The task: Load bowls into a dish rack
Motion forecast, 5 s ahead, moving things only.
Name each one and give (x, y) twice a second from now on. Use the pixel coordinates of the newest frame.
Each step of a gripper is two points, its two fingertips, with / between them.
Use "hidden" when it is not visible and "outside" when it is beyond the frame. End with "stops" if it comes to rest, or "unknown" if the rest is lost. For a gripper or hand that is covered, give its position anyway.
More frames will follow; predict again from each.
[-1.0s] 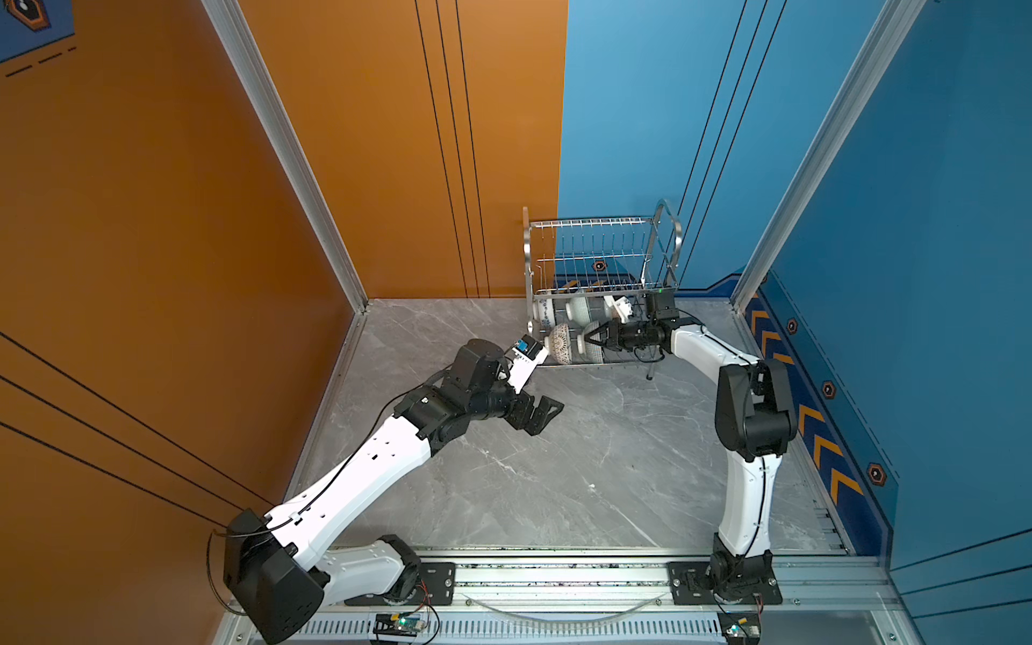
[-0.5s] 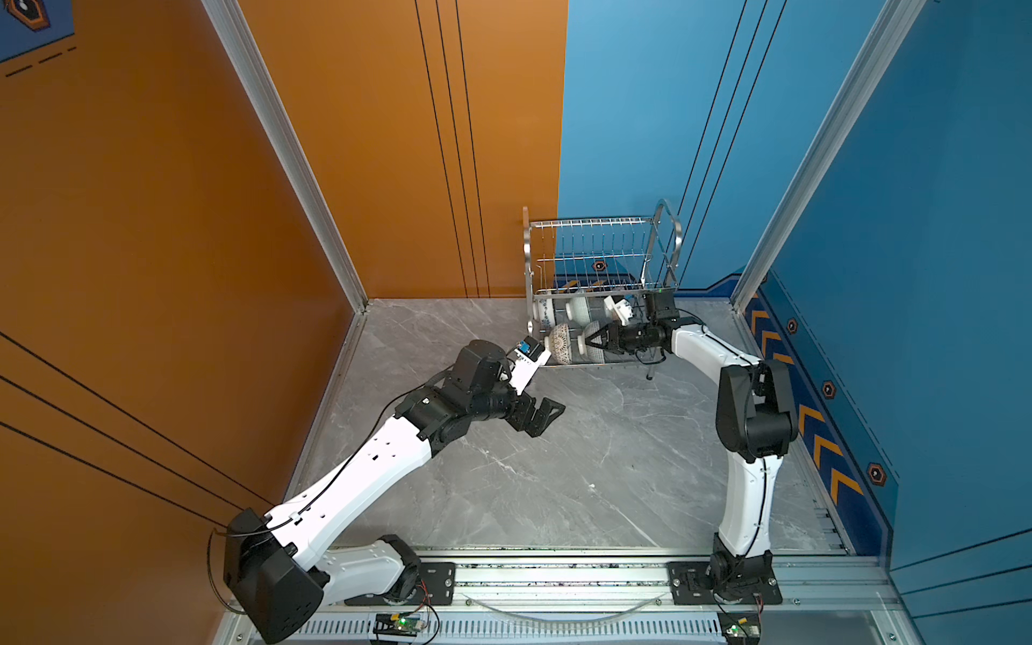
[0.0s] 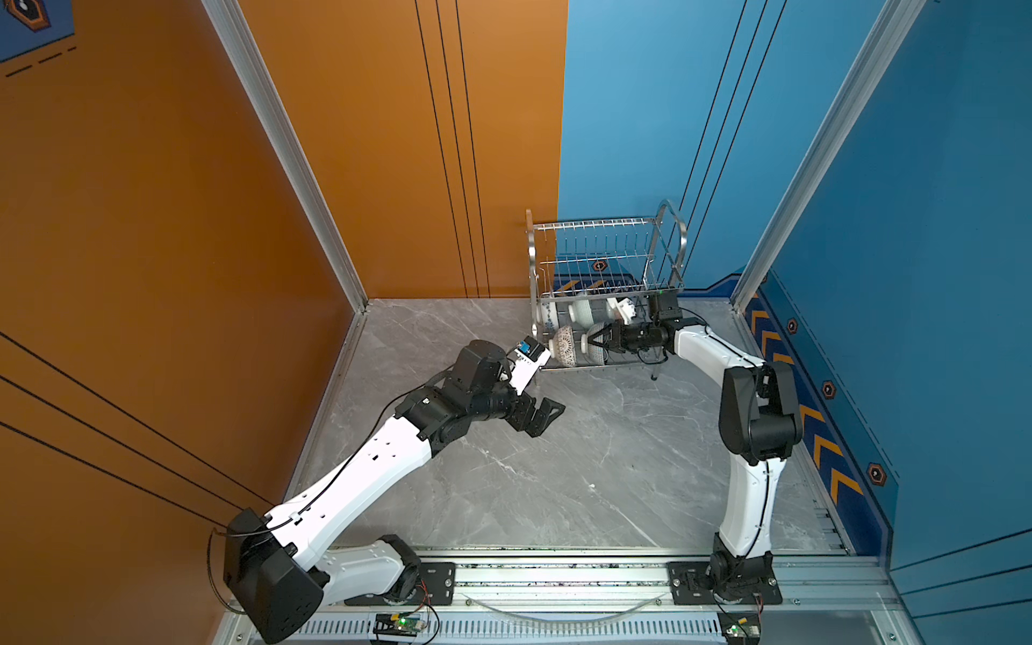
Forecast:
robot's right gripper: (591, 340)/(591, 341) (596, 343)/(599, 344) (599, 349)/(605, 351) (606, 348)/(612, 351) (611, 352)/(618, 354) (615, 357)/(622, 360) (627, 359)/(634, 361) (660, 346)/(669, 349) (657, 347)/(667, 350) stops

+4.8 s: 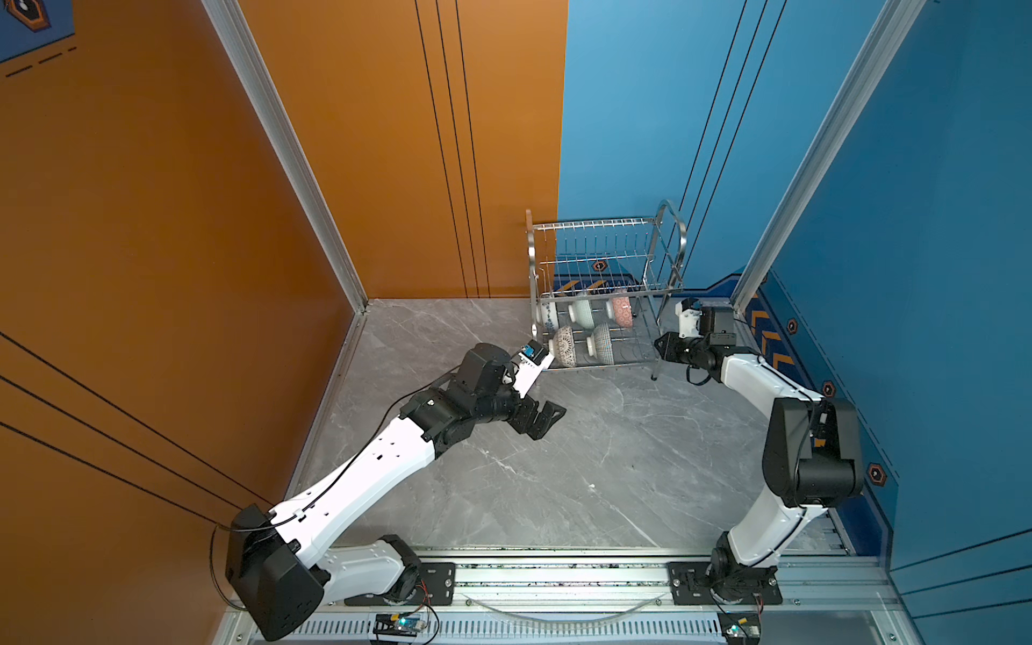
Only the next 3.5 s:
robot's left gripper: (532, 385)/(564, 413) (532, 385)/(564, 413) (533, 386)/(565, 414) (534, 386)/(566, 414) (503, 379)/(540, 404) (392, 426)/(437, 423) (365, 426)/(408, 413) (387, 399)/(427, 391)
robot's right gripper: (655, 342)/(663, 344) (649, 344)/(656, 345) (641, 345)/(649, 346) (654, 331)/(667, 334) (676, 367)/(694, 371) (694, 414)/(734, 426) (691, 397)/(731, 404) (671, 390)/(711, 390)

